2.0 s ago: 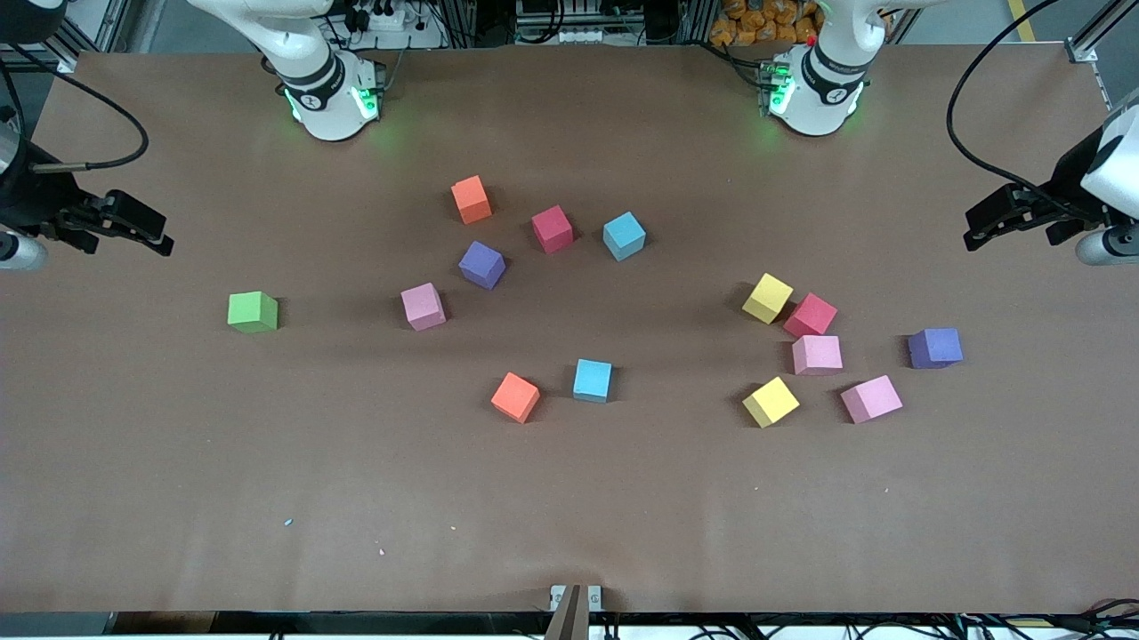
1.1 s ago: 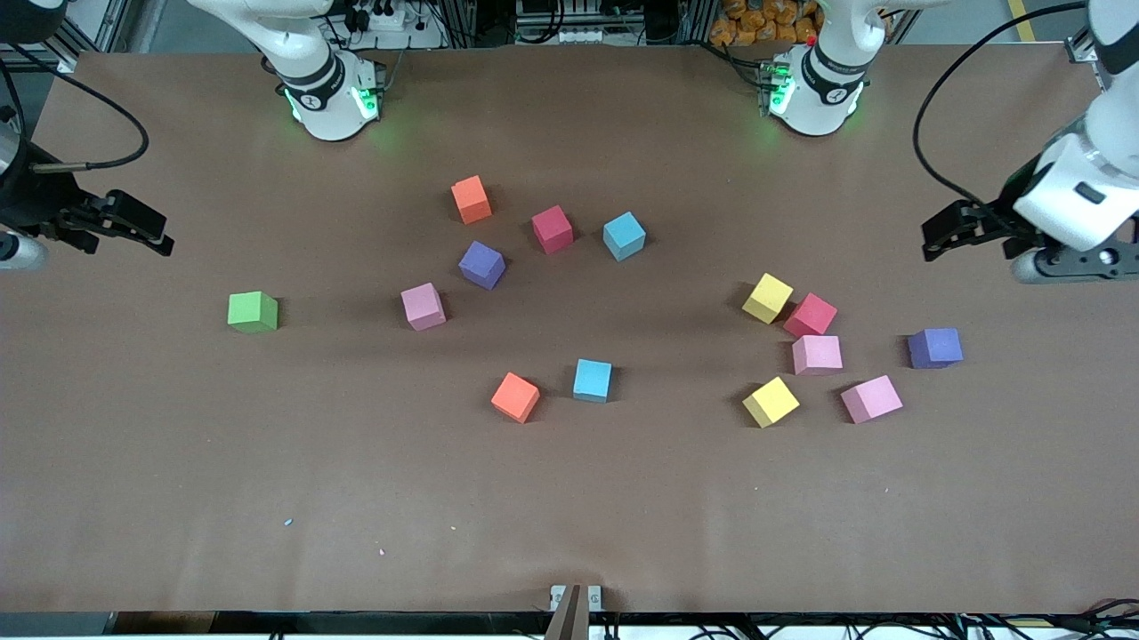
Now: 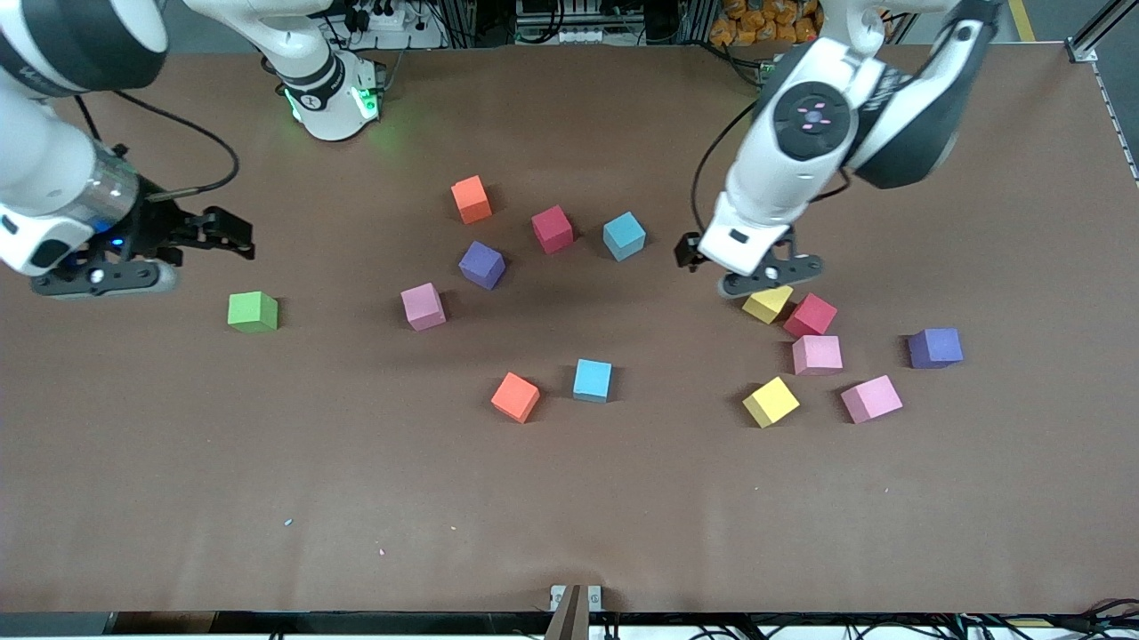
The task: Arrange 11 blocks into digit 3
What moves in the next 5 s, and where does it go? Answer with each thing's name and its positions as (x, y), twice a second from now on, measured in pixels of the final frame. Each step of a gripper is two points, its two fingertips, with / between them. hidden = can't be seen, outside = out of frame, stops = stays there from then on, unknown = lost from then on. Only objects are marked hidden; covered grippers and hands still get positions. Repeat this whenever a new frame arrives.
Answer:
robot's left gripper: (693, 268)/(749, 255) (652, 254)/(700, 237) (627, 249)/(671, 231) (609, 246)/(649, 226) (610, 239)/(648, 219) (608, 241)/(647, 222) (609, 242)/(642, 225) (607, 239)/(630, 229) (604, 231)/(628, 226) (601, 222)/(626, 219) (601, 217)/(626, 218)
robot's right gripper: (185, 259)/(251, 253) (251, 262)/(314, 250) (340, 285)/(394, 268) (379, 285)/(427, 264) (422, 282)/(464, 255) (447, 282)/(481, 249) (466, 273)/(494, 238) (466, 281)/(490, 244) (466, 281)/(489, 245) (468, 282)/(490, 247) (473, 278)/(487, 255)

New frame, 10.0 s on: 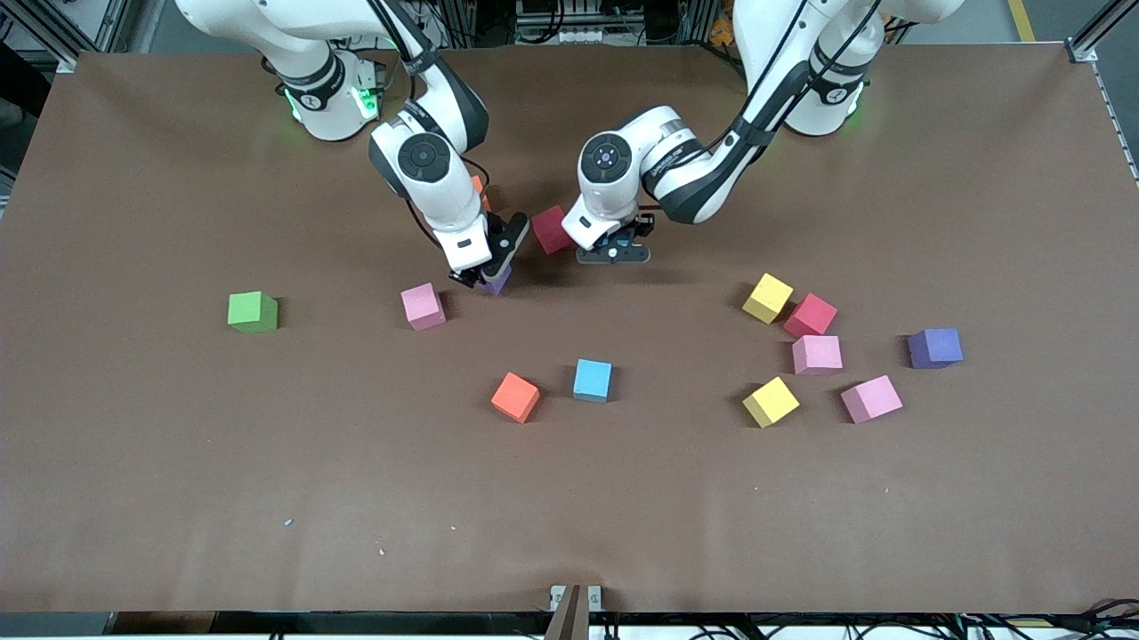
purple block: (489, 270) (489, 270) (489, 270) (489, 270) (489, 270) (489, 270) (478, 275) (465, 280) stops
crimson block: (552, 229) (552, 229) (552, 229) (552, 229) (552, 229) (552, 229) (552, 229) (552, 229) (552, 229) (553, 232) (577, 241)
robot's left gripper: (604, 238)/(629, 238) (599, 232)/(624, 232) (594, 231)/(618, 232) (590, 231)/(620, 231) (578, 233)/(622, 231) (573, 227)/(618, 219) (554, 226)/(596, 212) (538, 237)/(577, 217) (532, 239)/(569, 218) (538, 233)/(562, 220) (542, 241)/(563, 224)
robot's right gripper: (479, 281)/(492, 259) (479, 281)/(492, 259) (479, 281)/(492, 259) (479, 281)/(492, 259) (479, 281)/(492, 259) (479, 281)/(491, 259) (475, 282)/(487, 260) (452, 293)/(465, 271) stops

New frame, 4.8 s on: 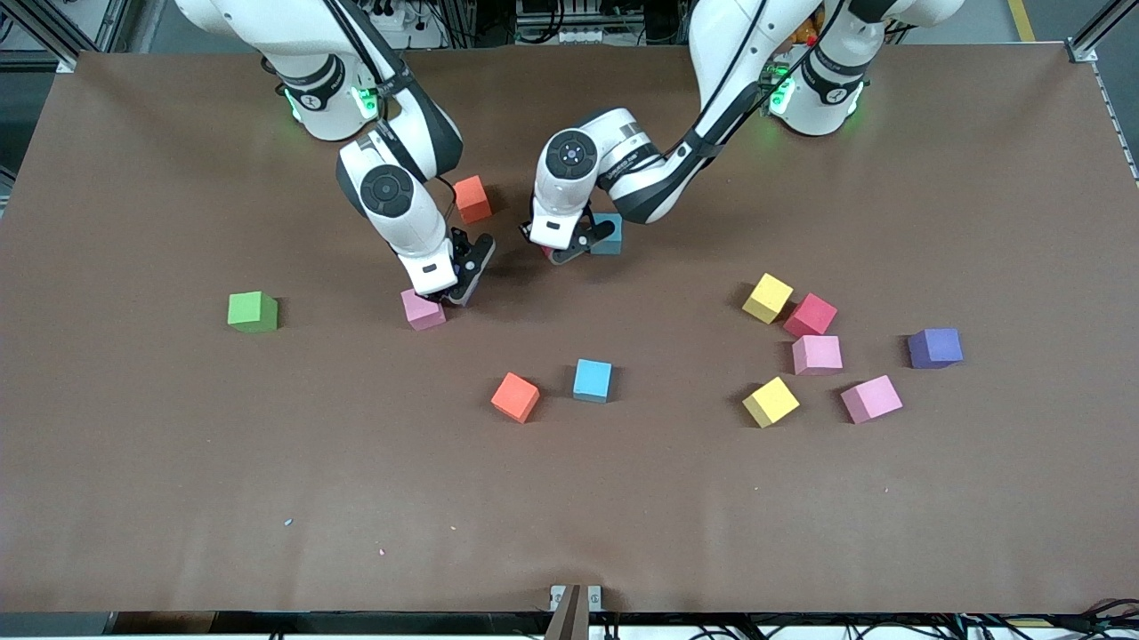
purple block: (456, 281) (467, 273) (479, 265) (511, 262) (530, 267) (546, 257) (560, 247) (566, 238) stops
crimson block: (555, 235) (605, 249) (653, 263) (684, 264) (667, 253) (658, 245) (651, 241) (646, 240) stops
robot's left gripper: (539, 237)/(562, 224) (559, 243)/(578, 221) (645, 275)/(655, 247) (675, 276)/(679, 247) (664, 266)/(663, 239) (650, 253)/(648, 227) (647, 254)/(644, 229) (643, 256)/(640, 231) stops
robot's right gripper: (446, 293)/(459, 271) (446, 287)/(458, 264) (466, 277)/(477, 253) (505, 270)/(511, 245) (528, 277)/(529, 253) (545, 267)/(543, 243) (557, 258)/(555, 235) (566, 248)/(564, 225) stops

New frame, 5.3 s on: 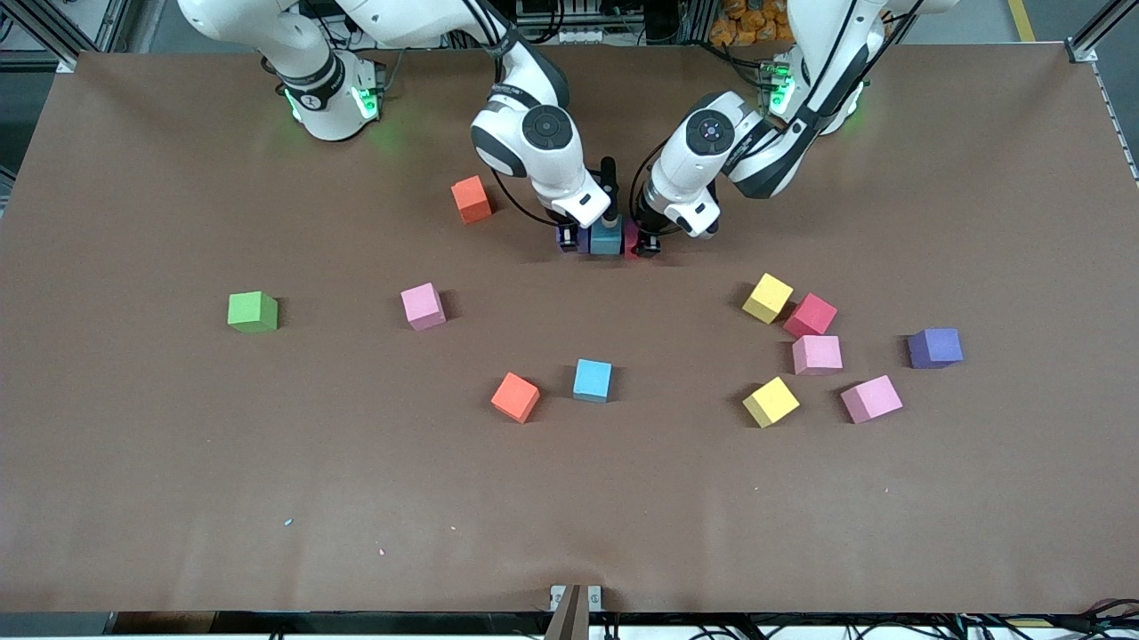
robot's left gripper: (636, 252)/(635, 227) (634, 252)/(632, 227) (632, 252)/(631, 227) (632, 252)/(631, 227) (626, 261)/(624, 222) (626, 262)/(624, 222) (629, 259)/(628, 218) (635, 254)/(635, 213) (637, 254)/(638, 211) (663, 285)/(667, 238) (696, 326)/(705, 278)
robot's right gripper: (571, 246)/(570, 223) (573, 246)/(573, 223) (574, 245)/(574, 222) (573, 245)/(574, 222) (574, 244)/(574, 220) (575, 249)/(575, 209) (577, 249)/(577, 209) (568, 246)/(568, 205) (527, 267)/(535, 224) (458, 304)/(477, 260) (390, 314)/(421, 272)

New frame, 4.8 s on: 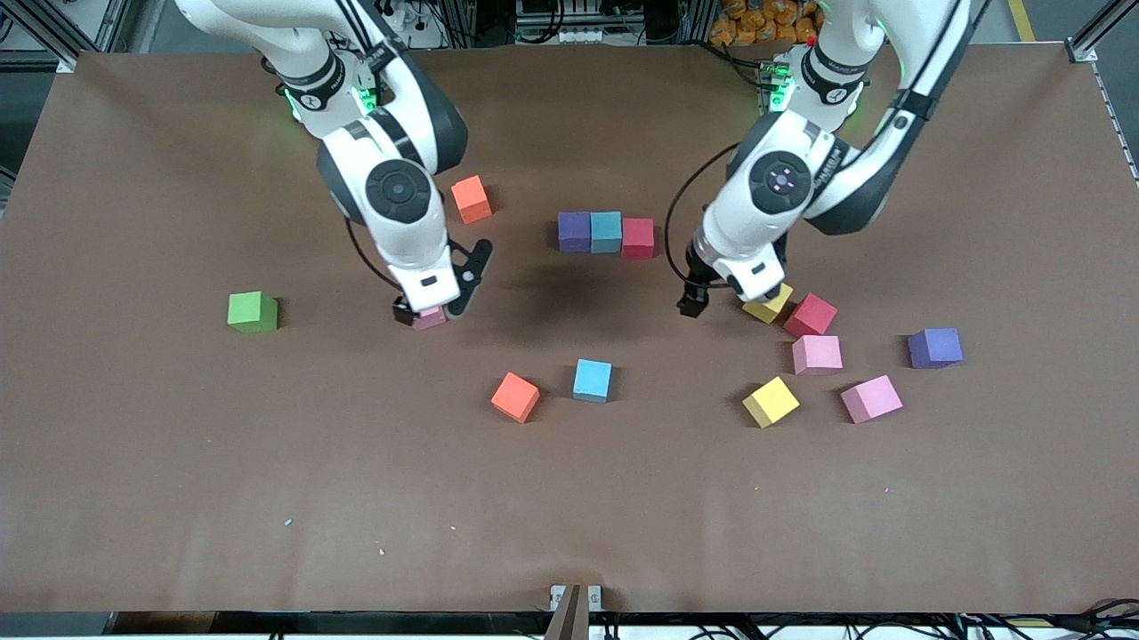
robot's left gripper: (683, 306)/(690, 258) (702, 352)/(714, 305) (729, 387)/(754, 343) (755, 403)/(789, 367) (756, 415)/(789, 380) stops
robot's right gripper: (414, 313)/(436, 268) (378, 310)/(420, 277) (327, 332)/(376, 307) (347, 340)/(393, 317) (347, 340)/(392, 317) (347, 339)/(393, 316) (348, 339)/(393, 318) (376, 322)/(419, 303) (390, 309)/(431, 290) (407, 301)/(446, 281) (408, 304)/(447, 284)

